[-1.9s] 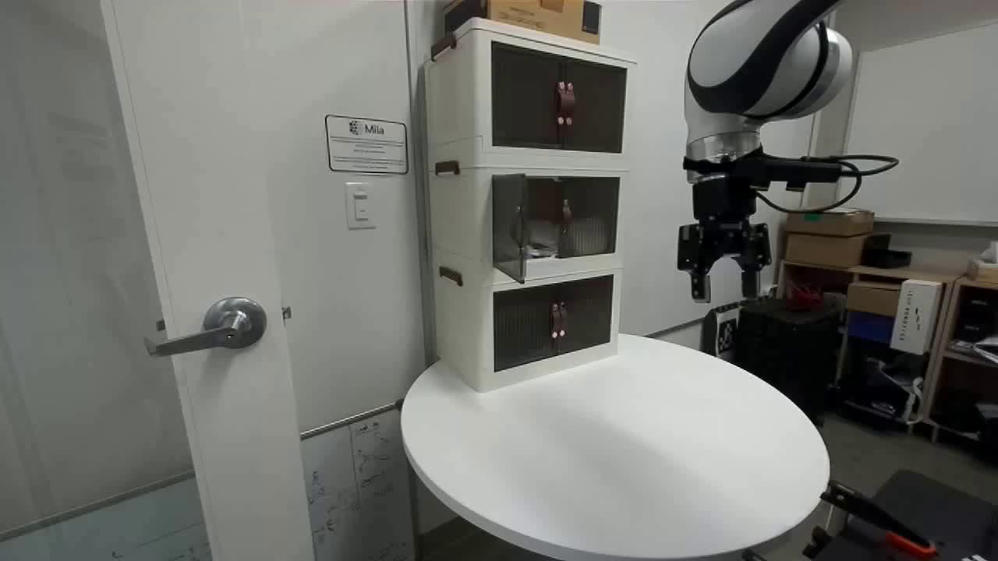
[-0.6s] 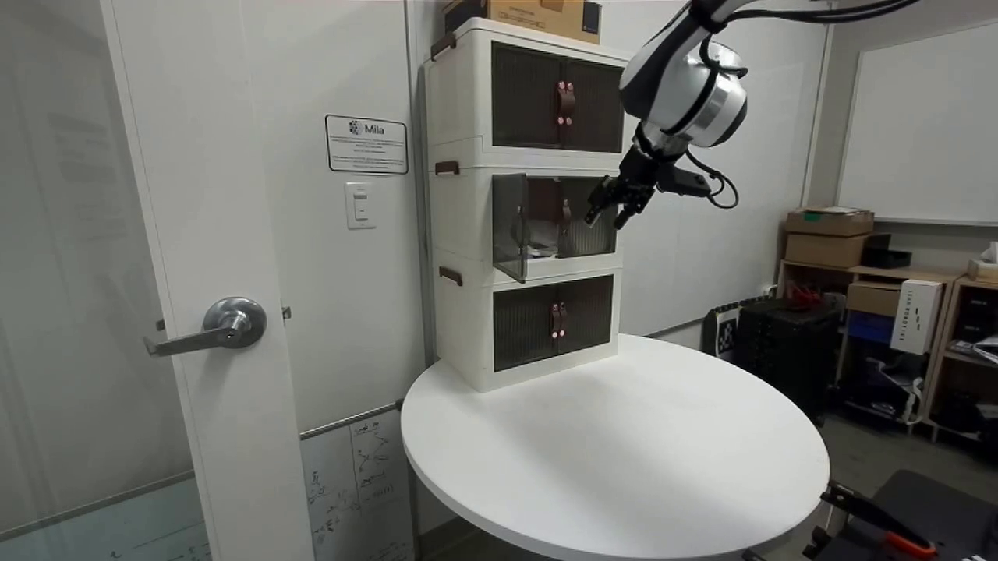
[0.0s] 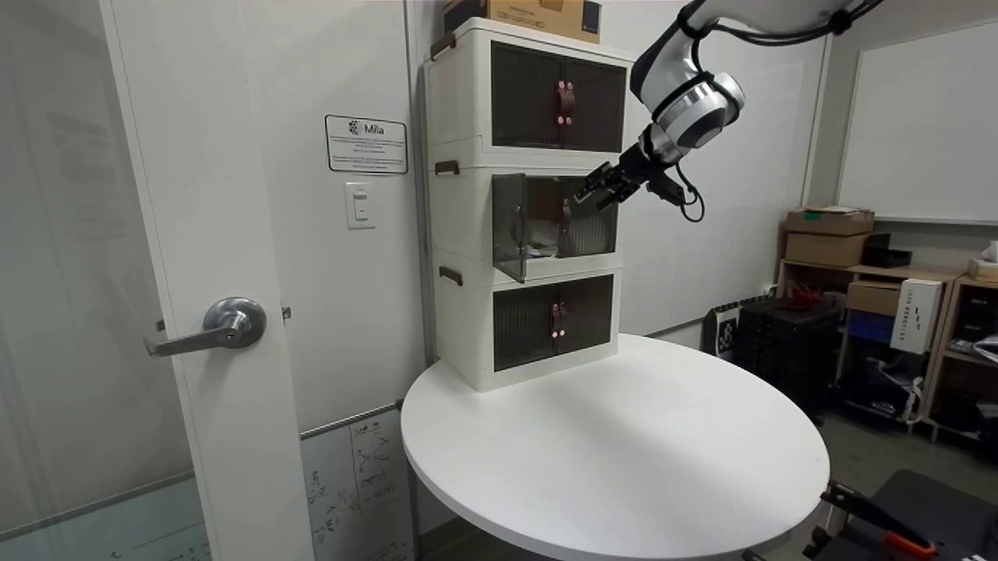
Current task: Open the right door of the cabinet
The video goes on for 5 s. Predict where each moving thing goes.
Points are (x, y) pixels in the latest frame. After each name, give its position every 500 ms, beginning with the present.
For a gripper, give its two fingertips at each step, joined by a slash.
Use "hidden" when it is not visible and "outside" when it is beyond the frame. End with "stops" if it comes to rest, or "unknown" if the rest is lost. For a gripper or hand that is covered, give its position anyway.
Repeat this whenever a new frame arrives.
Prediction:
gripper: (597, 210)/(577, 202) (603, 231)/(586, 223) (581, 228)/(566, 219) (572, 228)/(557, 219) (567, 228)/(554, 219) (565, 234)/(552, 225) (559, 251)/(549, 243) (578, 228)/(566, 222) (578, 217)/(565, 211) stops

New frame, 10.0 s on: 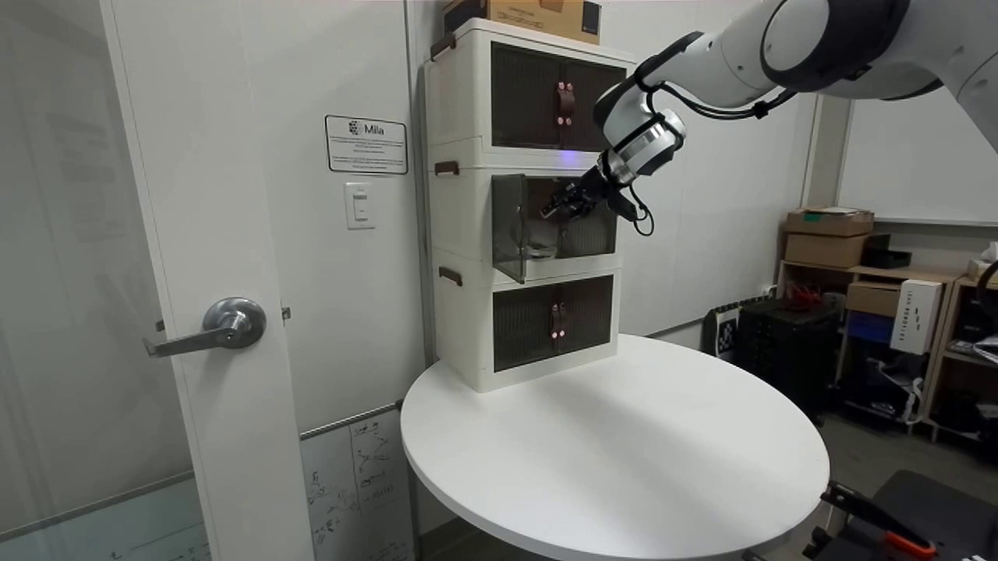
gripper: (561, 225)/(544, 218) (560, 226)/(543, 219) (560, 227)/(545, 218) (567, 227)/(552, 217) (581, 235)/(565, 224) (606, 215)/(580, 210) (631, 192)/(601, 191) (630, 146)/(592, 145) (614, 153)/(574, 151) (606, 173)/(570, 168) (614, 185)/(579, 181)

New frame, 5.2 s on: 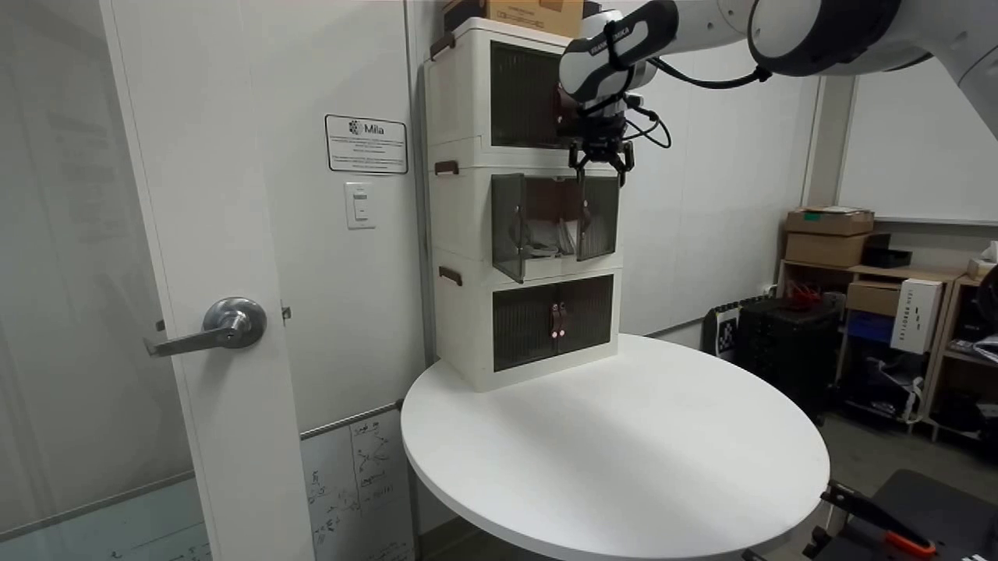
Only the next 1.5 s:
translucent dark cabinet door with brown handle: (597, 218) (618, 219) (643, 219) (650, 218)
gripper: (620, 188)/(585, 185) (653, 191)/(617, 192) (701, 185)/(663, 192) (696, 152)/(660, 160)

